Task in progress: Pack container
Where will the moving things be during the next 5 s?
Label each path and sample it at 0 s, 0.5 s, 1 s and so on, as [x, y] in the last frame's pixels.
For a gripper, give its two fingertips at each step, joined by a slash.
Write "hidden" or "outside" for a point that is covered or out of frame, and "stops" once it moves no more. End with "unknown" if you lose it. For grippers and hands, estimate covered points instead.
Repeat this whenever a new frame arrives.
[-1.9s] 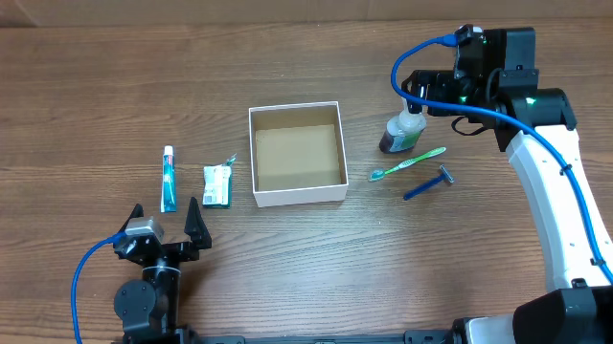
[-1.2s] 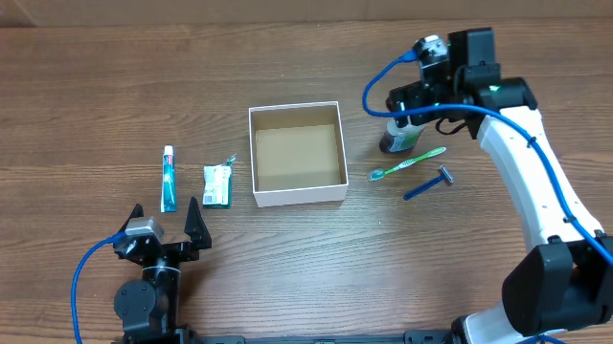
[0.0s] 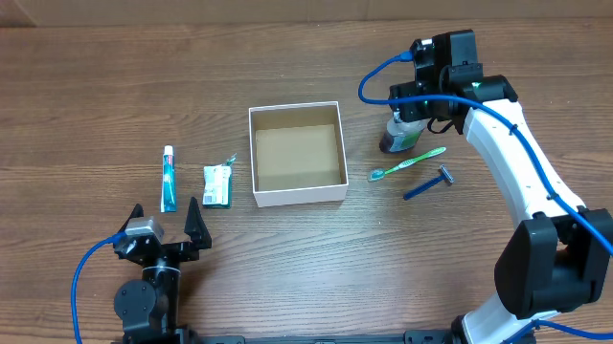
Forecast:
clear pump soap bottle: [403, 128] [403, 128] [403, 128] [404, 127] [406, 122] [400, 116] [346, 121] [301, 127] [313, 125] stops
robot's right gripper: [392, 102]/[424, 95] [394, 104]/[421, 98] [393, 108]/[418, 102] [400, 108]/[414, 105] [407, 99]/[419, 96] [405, 81]/[417, 79] [331, 83]/[344, 80] [293, 89]/[305, 85] [305, 90]/[317, 86] [309, 94]/[320, 91] [304, 91]/[327, 85]

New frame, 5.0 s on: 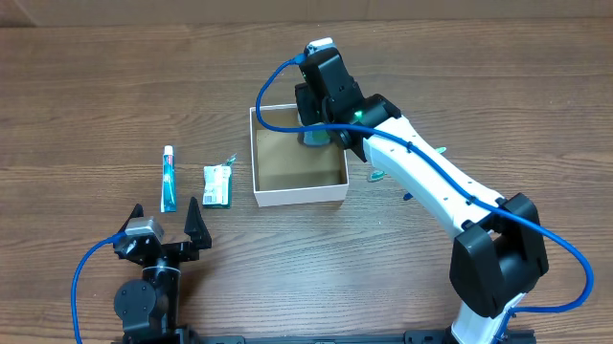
clear pump soap bottle: [314, 121] [312, 121] [312, 121] [312, 121] [312, 121] [313, 125] [315, 130] [317, 135] stops
white open cardboard box: [299, 154] [299, 154] [299, 154] [299, 154] [299, 154] [303, 159] [309, 166] [311, 170] stops
robot's right gripper: [304, 91]/[327, 85] [309, 101]/[343, 92] [338, 145]/[339, 145] [337, 171]/[337, 171] [330, 168]/[330, 168] [349, 163]/[349, 163] [363, 174]/[363, 174] [343, 196]/[343, 196] [320, 178]/[320, 178] [284, 248]/[284, 248] [285, 245]/[285, 245]

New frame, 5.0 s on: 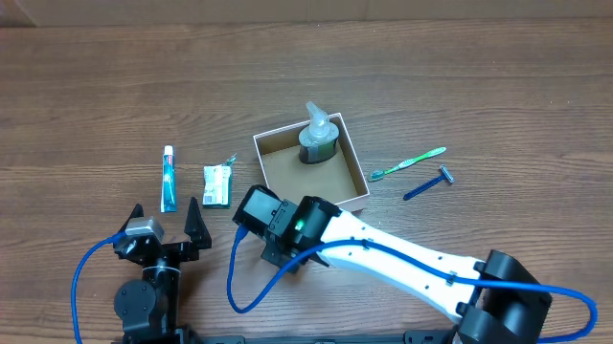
clear pump soap bottle: [318, 137] [318, 134] [318, 131] [318, 131] [318, 131] [322, 132] [339, 137] stops
white open cardboard box: [310, 172] [308, 168] [305, 165] [305, 164] [305, 164] [308, 165] [321, 170] stops
robot's right gripper: [285, 245]/[285, 245] [287, 219]/[287, 219] [267, 205]/[267, 205] [302, 203]/[322, 180] [311, 207]/[316, 194] [312, 207]/[313, 204] [322, 215]/[323, 213] [300, 210]/[316, 179] [341, 221]/[341, 221] [349, 237]/[349, 237] [356, 223]/[357, 223]

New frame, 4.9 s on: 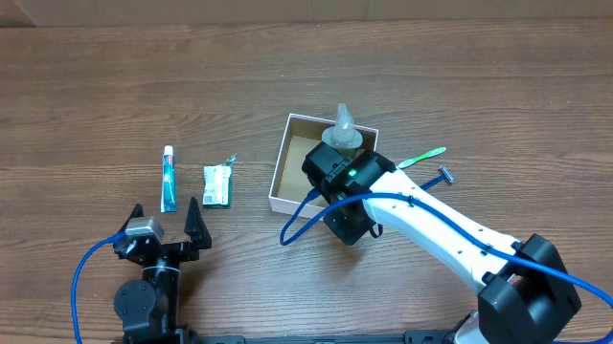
clear pump soap bottle: [341, 139] [339, 130] [338, 122] stops
white open cardboard box: [324, 171] [326, 163] [329, 156] stops
robot's right gripper: [356, 227]/[356, 227] [361, 207]/[361, 207] [359, 201]/[359, 201] [390, 153]/[391, 153] [424, 131]/[471, 141] [416, 118]/[439, 142] [422, 140]/[443, 165] [423, 129]/[437, 154] [418, 139]/[434, 163] [414, 142]/[431, 168] [410, 128]/[429, 154]

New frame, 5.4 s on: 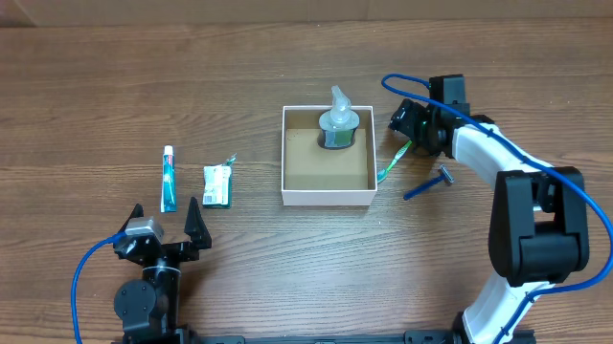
green toothbrush: [401, 153] [401, 153] [401, 153] [401, 153] [401, 152] [403, 154] [406, 158] [410, 161] [416, 162] [423, 162] [424, 162]
robot's right gripper: [395, 118]/[422, 135] [402, 132]/[428, 147] [385, 149]/[415, 167] [392, 156]/[408, 167] [390, 148]/[409, 161] [400, 149]/[419, 161] [407, 150]/[420, 158] [418, 152]/[429, 160] [422, 155]/[424, 156] [438, 135]/[443, 138] [423, 148]/[442, 162]

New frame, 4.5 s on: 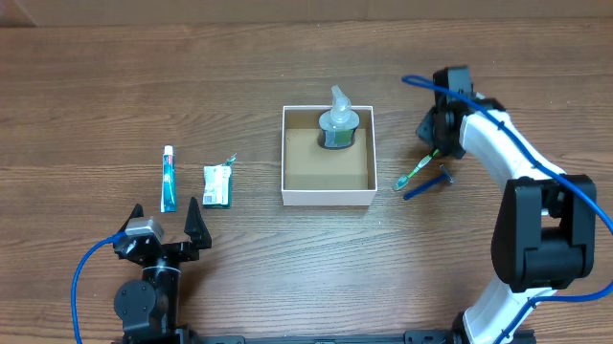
green toothbrush: [423, 162] [424, 162] [424, 162] [418, 153] [410, 141] [409, 140] [409, 140] [413, 140] [419, 113] [385, 108] [323, 137]
robot's right gripper: [438, 140]/[442, 142] [424, 149]/[442, 163] [431, 153]/[436, 156] [441, 127]/[443, 129] [415, 93]/[421, 95] [413, 116]/[441, 121] [400, 131]/[425, 131] [408, 142]/[413, 141] [423, 114]/[424, 114] [384, 108]/[386, 108] [316, 137]/[317, 136]

